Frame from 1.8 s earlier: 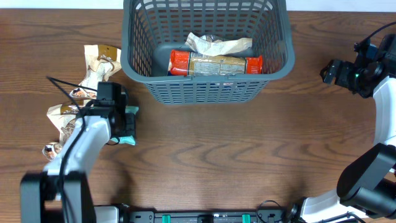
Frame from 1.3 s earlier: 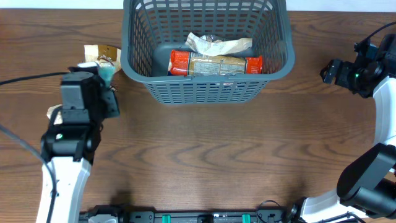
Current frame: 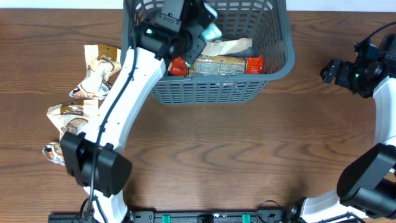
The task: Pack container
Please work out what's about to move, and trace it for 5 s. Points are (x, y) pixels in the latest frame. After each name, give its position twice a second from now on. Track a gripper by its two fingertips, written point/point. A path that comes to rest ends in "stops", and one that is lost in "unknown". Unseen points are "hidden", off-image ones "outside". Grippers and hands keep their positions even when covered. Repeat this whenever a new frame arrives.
small teal packet: (204, 41) (205, 55) (196, 92) stops
beige and brown snack pouch: (98, 72) (98, 72) (98, 72) (98, 72) (98, 72) (98, 72) (99, 72) (100, 73) (100, 73) (102, 73) (98, 63)
robot's left gripper: (191, 40)/(195, 43) (192, 54)/(195, 58) (183, 42)/(200, 65) (117, 8)/(148, 24) (37, 29)/(79, 32) (71, 53)/(101, 54) (85, 78)/(112, 79) (87, 77)/(113, 79) (87, 76)/(113, 78) (93, 83)/(113, 84) (100, 83)/(106, 83)

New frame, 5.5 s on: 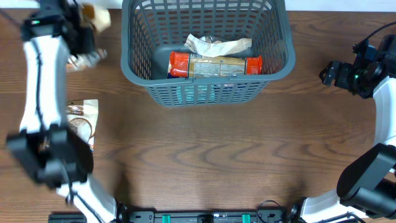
beige and brown snack pouch: (86, 37) (113, 30) (207, 59) (209, 62) (210, 66) stops
robot's left gripper: (78, 44)/(83, 43) (124, 5)/(130, 8) (189, 18)/(193, 27) (184, 21)/(188, 30) (69, 1)/(87, 9) (33, 76)/(51, 74) (61, 123)/(80, 120) (55, 141)/(83, 136) (66, 136)/(92, 137) (60, 128)/(86, 128) (53, 125)/(80, 127)

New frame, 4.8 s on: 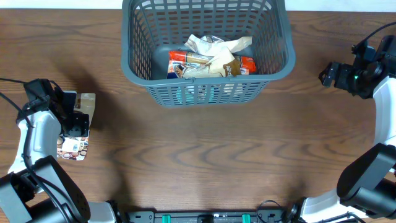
beige and brown snack pouch with barcode label: (69, 126) (73, 126) (76, 126) (80, 126) (80, 127) (75, 118) (75, 80) (82, 27) (161, 11) (206, 16) (216, 37)
robot's left gripper: (56, 127)/(83, 128) (49, 127)/(76, 127) (61, 129)/(86, 129) (73, 130)/(86, 130) (78, 129)/(82, 129) (71, 121)/(74, 121) (53, 99)/(55, 99) (67, 19)/(69, 20) outside (191, 3)/(191, 4) (204, 32)/(204, 33)

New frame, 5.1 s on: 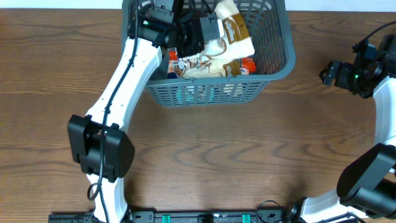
beige and brown snack pouch with barcode label: (217, 42) (206, 59) stops
robot's left gripper: (205, 38)/(205, 39) (198, 26)/(206, 57) outside/(163, 11) outside (25, 49)/(72, 47) (44, 98)/(87, 90) (57, 109)/(98, 103) (61, 115)/(102, 110) stops
robot's right gripper: (323, 74)/(351, 82) (324, 72)/(353, 79) (350, 29)/(386, 33) (373, 17)/outside (351, 65)/(393, 74) (296, 117)/(332, 117) (288, 126)/(323, 128) (289, 131)/(324, 133) (289, 131)/(324, 133) (296, 119)/(334, 120) (285, 120)/(320, 120)

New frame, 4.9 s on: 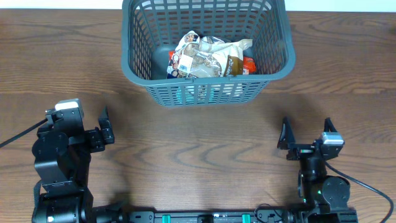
robot's left gripper: (61, 115)/(102, 110) (61, 115)/(102, 110) (61, 115)/(102, 110) (61, 115)/(102, 110) (79, 129)/(118, 128) (93, 123)/(128, 123) (93, 127)/(127, 125) stops
robot's right gripper: (287, 118)/(322, 119) (279, 127)/(313, 126) stops

